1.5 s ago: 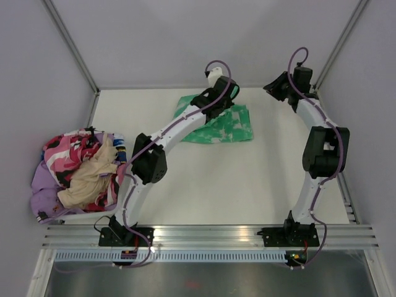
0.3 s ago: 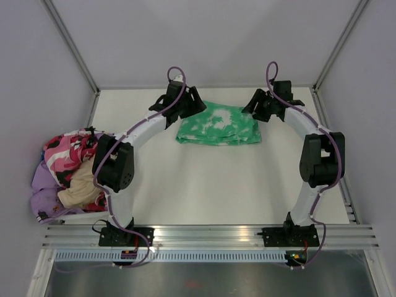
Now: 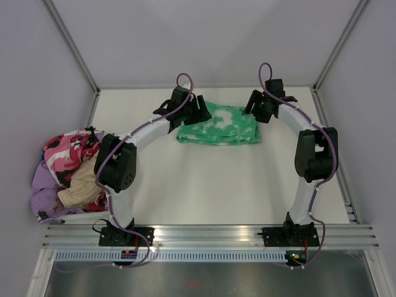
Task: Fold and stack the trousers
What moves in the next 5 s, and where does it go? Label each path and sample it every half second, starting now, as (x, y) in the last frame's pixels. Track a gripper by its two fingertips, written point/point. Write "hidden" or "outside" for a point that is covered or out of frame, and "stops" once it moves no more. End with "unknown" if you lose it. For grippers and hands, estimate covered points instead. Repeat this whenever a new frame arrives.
robot's left gripper: (199, 120)/(211, 117) (195, 121)/(207, 118) (192, 122)/(204, 119) (192, 125)/(203, 123) (190, 124)/(201, 121) (188, 125)/(200, 122) (193, 122)/(193, 122) (190, 127)/(190, 127) (190, 125)/(190, 124) (177, 106)/(190, 102) (178, 122)/(189, 118)
robot's right gripper: (243, 114)/(255, 119) (249, 115)/(262, 122) (244, 116)/(253, 123) (248, 115)/(248, 115) (242, 104)/(242, 104) (245, 113)/(256, 115) (247, 103)/(247, 103) (241, 132)/(241, 132) (244, 117)/(244, 118) (252, 93)/(268, 96) (245, 116)/(259, 120)

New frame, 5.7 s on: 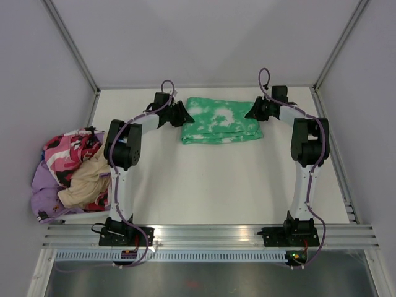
green tie-dye trousers: (222, 121) (193, 112) (162, 107) (138, 104) (127, 104) (124, 102) (126, 102) (141, 103) (171, 104) (185, 106) (193, 107)
robot's left gripper: (190, 123)/(194, 121) (170, 105)/(170, 105) (121, 101)/(121, 101) (108, 101)/(108, 101) (89, 103)/(89, 103) (88, 100)/(89, 100) (91, 101)/(91, 101) (112, 102)/(112, 102) (152, 102)/(152, 102) (165, 105)/(165, 105) (165, 106)/(165, 106)
robot's right gripper: (246, 118)/(248, 119) (223, 116)/(229, 118) (214, 98)/(226, 103) (222, 102)/(235, 107) (223, 104)/(237, 109) (223, 105)/(237, 110) (215, 99)/(229, 104) (197, 99)/(210, 104) (210, 107)/(224, 113) (217, 107)/(232, 114) (215, 109)/(226, 114)

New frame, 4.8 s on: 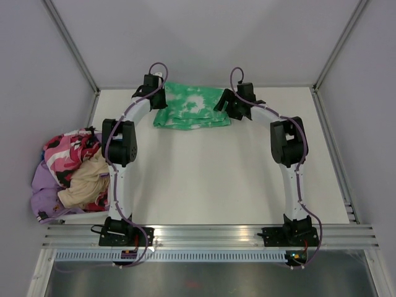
green tie-dye trousers: (192, 107) (193, 108) (233, 132) (271, 158) (307, 183) (330, 195) (330, 195) (330, 195) (330, 195) (330, 197) (327, 196)
robot's left gripper: (165, 106)/(165, 106) (167, 107)/(167, 107) (198, 132)/(198, 132) (244, 151)/(244, 151) (251, 167)/(251, 167) (262, 170)/(262, 170) (240, 150)/(240, 150) (207, 135)/(207, 135) (194, 151)/(194, 151) (189, 150)/(189, 150) (188, 149)/(188, 149)
robot's right gripper: (215, 109)/(228, 115) (222, 115)/(222, 115) (263, 136)/(263, 136) (317, 157)/(317, 157) (364, 194)/(364, 194) (363, 192)/(387, 198) (336, 136)/(362, 144) (305, 146)/(329, 153) (283, 165)/(300, 165) (278, 173)/(295, 170) (284, 172)/(284, 172)

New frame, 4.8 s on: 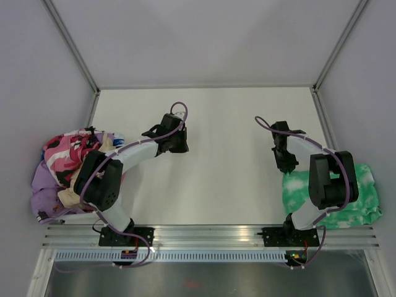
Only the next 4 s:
green tie-dye trousers: (330, 197) (323, 194) (321, 191) stops
robot's left gripper: (188, 149)/(188, 149) (188, 149)/(188, 149) (188, 149)/(188, 149) (189, 145)/(189, 145) (190, 142)/(190, 142) (192, 138)/(192, 138) (188, 113)/(204, 114) (171, 84)/(192, 81) (168, 100)/(188, 96)
robot's right gripper: (286, 173)/(288, 173) (275, 171)/(275, 171) (271, 153)/(292, 156) (327, 152)/(347, 162) (350, 183)/(352, 184) (347, 187)/(352, 191) (316, 122)/(337, 132) (298, 58)/(313, 63) (234, 85)/(249, 86)

